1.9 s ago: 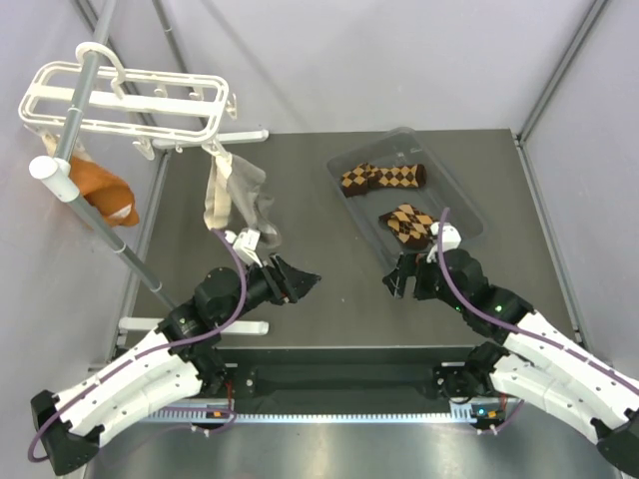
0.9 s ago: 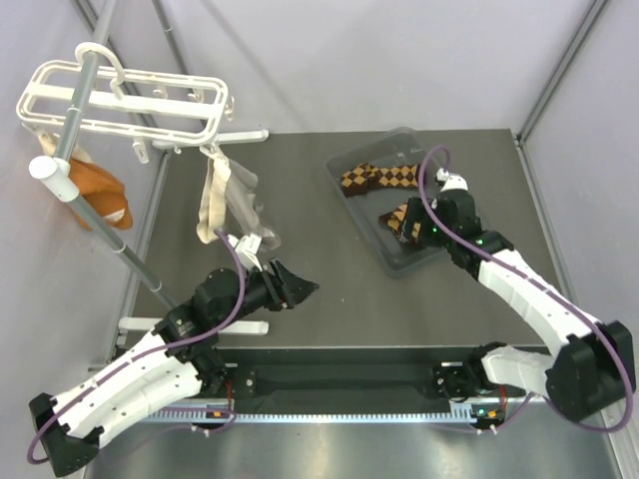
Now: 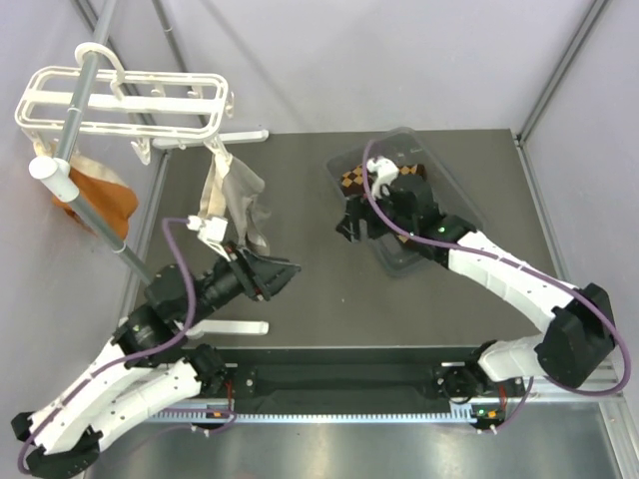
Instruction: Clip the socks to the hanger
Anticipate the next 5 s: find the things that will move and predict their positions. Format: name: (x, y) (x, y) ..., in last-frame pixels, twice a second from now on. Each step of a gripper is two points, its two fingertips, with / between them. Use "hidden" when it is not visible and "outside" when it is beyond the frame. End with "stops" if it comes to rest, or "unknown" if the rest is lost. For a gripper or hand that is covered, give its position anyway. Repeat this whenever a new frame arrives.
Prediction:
white clip hanger: (123, 103) (123, 103) (122, 102) (125, 102) (120, 104) (116, 105) (119, 105) (114, 104) (109, 109) (105, 118) (108, 115)
grey sock with cream cuff: (235, 198) (246, 199) (244, 199) (247, 190) (242, 183) (238, 183) (243, 183) (251, 176) (246, 170) (234, 165) (229, 158)
orange sock with cream cuff: (93, 192) (92, 197) (87, 200) (91, 202) (91, 217) (92, 227) (99, 224) (86, 222) (92, 229) (111, 239) (107, 238)
robot's left gripper: (289, 262)/(301, 265) (233, 179)/(251, 182) (200, 151)/(220, 155) (203, 168)/(221, 167) (220, 227)/(239, 222) (224, 250)/(242, 245) (219, 268)/(234, 265) (224, 272)/(237, 269) (233, 270)/(247, 268) (243, 244)/(255, 244) (221, 242)/(232, 242)
robot's right gripper: (338, 227)/(363, 215) (278, 203)/(294, 183) (223, 218)/(241, 205) (231, 173)/(242, 169) (242, 151)/(257, 145) (253, 176)/(272, 162) (218, 176)/(230, 161) (221, 155)/(230, 149) (220, 128)/(229, 121) (229, 137)/(245, 123) (205, 138)/(221, 115)

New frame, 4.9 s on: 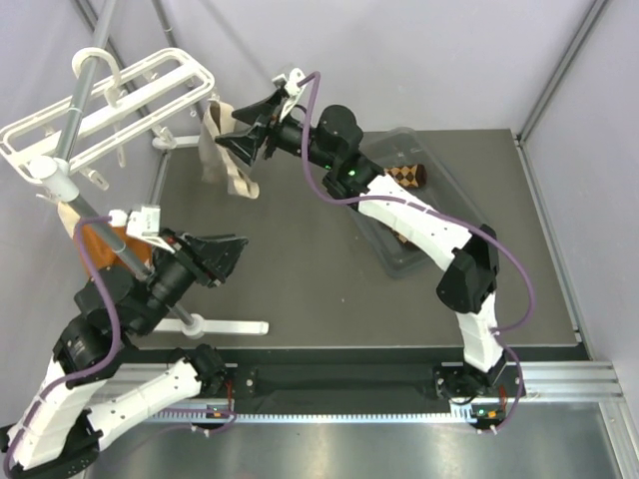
grey sock with cream cuff: (226, 153) (238, 171) (246, 180) (246, 183) (242, 186) (245, 183) (246, 182) (246, 180) (246, 173) (240, 168) (241, 169)
orange sock with cream cuff: (106, 239) (109, 233) (91, 229) (82, 229) (87, 229) (91, 227) (86, 223) (79, 220) (84, 227) (82, 229) (83, 232)
robot's left gripper: (235, 236)/(246, 237) (211, 256)/(222, 254) (208, 265)/(217, 261) (204, 266)/(213, 263) stops
robot's right gripper: (215, 139)/(231, 115) (168, 166)/(185, 139) (160, 154)/(180, 132) (154, 152)/(172, 132) (152, 152)/(168, 135) (151, 158)/(166, 142) (149, 152)/(162, 138) (149, 154)/(161, 142) (150, 162)/(160, 152) (146, 168)/(157, 155) (146, 168)/(158, 154)

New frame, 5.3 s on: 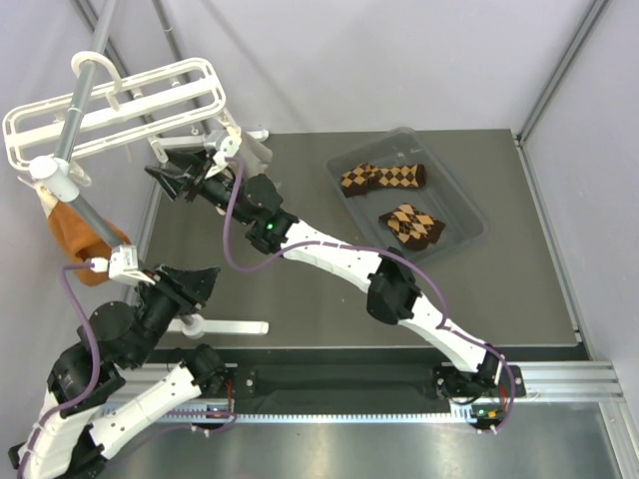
white clip hanger: (115, 112) (115, 112) (123, 115) (136, 125) (133, 141) (142, 140) (145, 142) (152, 139) (154, 140) stops
grey sock with cream cuff: (243, 170) (239, 171) (242, 175) (252, 175) (261, 163) (242, 173) (257, 164) (272, 178) (274, 166) (269, 179) (269, 162)
orange sock with cream cuff: (84, 235) (87, 232) (93, 240) (113, 254) (139, 274) (134, 308) (133, 300) (135, 298) stops
grey and white pole rack: (130, 170) (130, 170) (131, 170) (135, 169) (143, 169) (140, 170) (141, 171) (146, 172) stops
robot's left gripper: (207, 270)/(217, 267) (206, 275)/(220, 269) (223, 267)/(237, 264) (255, 228)/(270, 230) (213, 170)/(229, 163) (185, 163)/(197, 149) (185, 156)/(195, 141) (183, 159)/(192, 139) (190, 152)/(197, 135) (200, 150)/(207, 139) (198, 150)/(203, 143)
robot's right gripper: (145, 168)/(158, 153) (148, 160)/(154, 154) (153, 162)/(156, 158) (198, 146)/(199, 142) (203, 164)/(204, 161) (205, 166)/(205, 163) (207, 168)/(207, 166) (213, 166)/(212, 165) (214, 168)/(213, 166) stops

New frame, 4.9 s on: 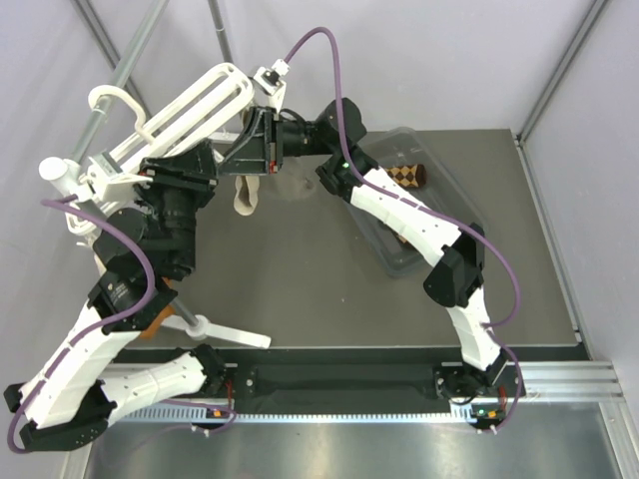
grey sock with cream cuff: (268, 163) (274, 162) (268, 162) (274, 173) (275, 178) (269, 182) (286, 181) (281, 182) (263, 187) (273, 179) (265, 181)
orange sock with cream cuff: (138, 296) (135, 296) (135, 298) (134, 298) (130, 301) (130, 301) (131, 299) (130, 297) (134, 304) (139, 289) (140, 281)
robot's left gripper: (199, 150)/(204, 142) (195, 153)/(200, 147) (195, 152)/(199, 147) (192, 154)/(196, 148) (191, 158)/(199, 147) (196, 159)/(200, 153) (195, 158)/(199, 153) (191, 161)/(195, 157) (197, 163)/(201, 159) (202, 160)/(205, 156) (203, 159)/(206, 155)
robot's right gripper: (215, 170)/(213, 168) (215, 172)/(210, 163) (208, 170)/(204, 164) (205, 168)/(204, 167) (203, 166)/(202, 165) (205, 177)/(203, 168) (225, 194)/(224, 180) (258, 206)/(260, 188) (250, 179)/(247, 171) (237, 171)/(233, 172) (225, 167)/(222, 168)

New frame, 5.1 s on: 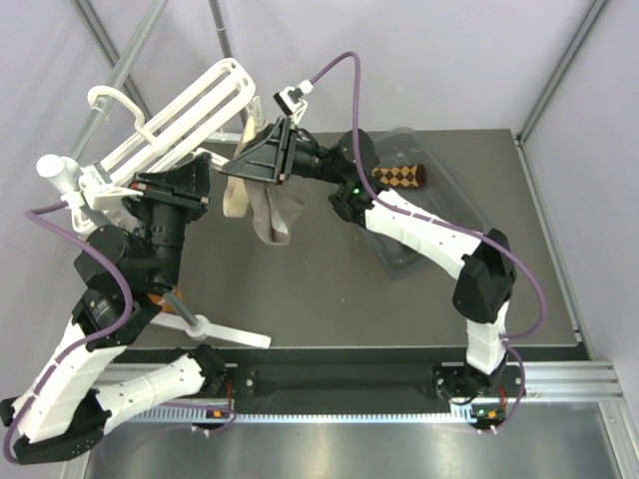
white clip hanger: (157, 139) (156, 138) (153, 140) (144, 152) (146, 150) (146, 149) (145, 149) (142, 152) (133, 156) (138, 154) (139, 153)
grey sock with cream cuff: (263, 183) (257, 177) (258, 182) (258, 190) (259, 189) (261, 190) (260, 191) (259, 191) (248, 191) (267, 198) (257, 192)
orange sock with cream cuff: (140, 280) (136, 293) (137, 285) (127, 296) (130, 299) (134, 304) (128, 293) (125, 294) (121, 304) (126, 300) (127, 301)
robot's left gripper: (203, 159)/(206, 155) (203, 158)/(206, 155) (202, 164)/(210, 154) (208, 170)/(219, 156) (193, 174)/(201, 159) (190, 174)/(200, 157) (189, 168)/(194, 155) (189, 165)/(192, 157) (184, 167)/(189, 159) (190, 168)/(193, 160) (189, 172)/(191, 164)
robot's right gripper: (222, 168)/(219, 169) (216, 163)/(214, 164) (212, 163)/(210, 163) (209, 165)/(208, 166) (208, 165)/(207, 166) (208, 165)/(207, 166) (209, 167)/(208, 168) (211, 169)/(208, 171) (225, 195)/(228, 193) (242, 182)/(247, 169) (216, 205)/(221, 183)

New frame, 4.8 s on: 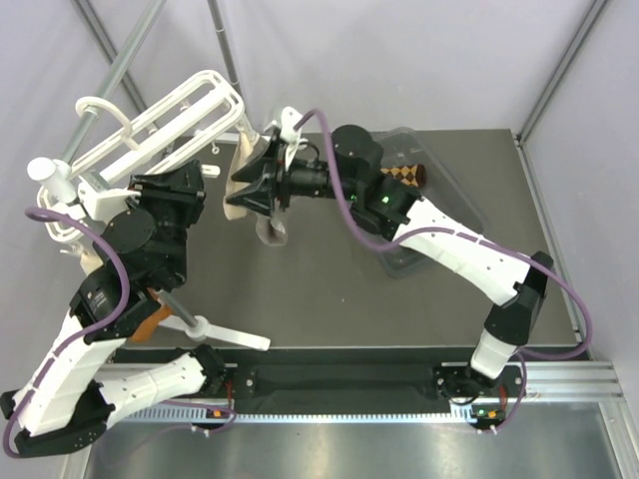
white clip hanger: (140, 153) (139, 154) (139, 154) (135, 155) (131, 156) (131, 157) (132, 157) (129, 160) (128, 160) (132, 158) (133, 157)
orange sock with cream cuff: (128, 300) (127, 301) (127, 300) (124, 300) (120, 302) (119, 303) (119, 304) (114, 303) (115, 304) (110, 295) (110, 294)
robot's left gripper: (191, 170)/(194, 163) (190, 173)/(193, 165) (190, 173)/(192, 165) (190, 173)/(193, 165) (189, 180)/(193, 166) (183, 180)/(185, 168) (178, 177)/(180, 166) (178, 172)/(178, 172) (180, 172)/(180, 172) (185, 171)/(185, 171) (186, 171)/(186, 171)
robot's right gripper: (226, 198)/(231, 179) (217, 199)/(223, 172) (206, 190)/(210, 172) (199, 178)/(201, 169) (195, 176)/(196, 172) (193, 177)/(194, 173) (195, 178)/(196, 175) (196, 189)/(202, 168) (263, 179)/(285, 143) (396, 155)/(416, 160) (405, 201)/(420, 211)

